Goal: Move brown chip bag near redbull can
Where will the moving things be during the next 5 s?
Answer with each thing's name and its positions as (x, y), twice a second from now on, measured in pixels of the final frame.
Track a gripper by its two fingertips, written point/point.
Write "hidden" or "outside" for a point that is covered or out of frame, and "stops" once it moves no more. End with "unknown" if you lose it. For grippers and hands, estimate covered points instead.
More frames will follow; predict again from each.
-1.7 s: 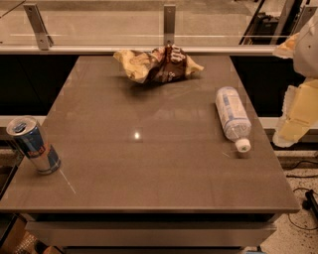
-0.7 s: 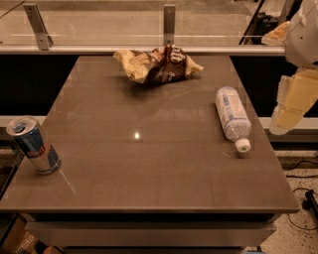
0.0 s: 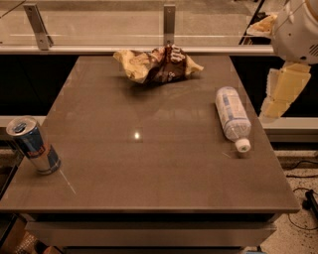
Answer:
robot gripper: (265, 119)/(248, 31) (260, 113)/(243, 25) (250, 105)/(233, 17) (237, 97)/(218, 12) (222, 95)/(203, 14) (207, 92)/(189, 16) (195, 90)/(177, 18) (185, 88)/(167, 20) (176, 84)/(158, 19) (168, 83)/(150, 22) (166, 89)/(148, 32)

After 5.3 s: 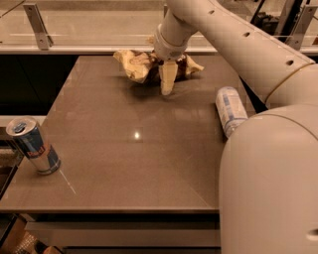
robot gripper: (165, 93)/(148, 40) (164, 94)/(147, 44) (163, 94)/(146, 49) (158, 87)/(148, 58) (156, 83)/(149, 62) (154, 80)/(149, 63) (152, 78)/(147, 63) (153, 77)/(148, 60) (154, 76)/(149, 58) (155, 77)/(150, 58) (155, 82)/(151, 62)

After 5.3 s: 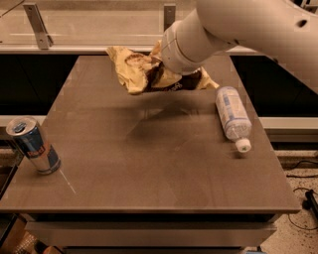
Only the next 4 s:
brown chip bag: (160, 73) (155, 78) (148, 85) (139, 96) (131, 112) (124, 129) (120, 135) (119, 137) (119, 138)
robot gripper: (156, 85)/(152, 64) (151, 91)/(148, 68) (143, 98)/(141, 75) (134, 110)/(132, 86) (123, 128)/(122, 103) (114, 145)/(114, 120) (109, 150)/(110, 125) (109, 151)/(109, 122) (108, 151)/(107, 119)

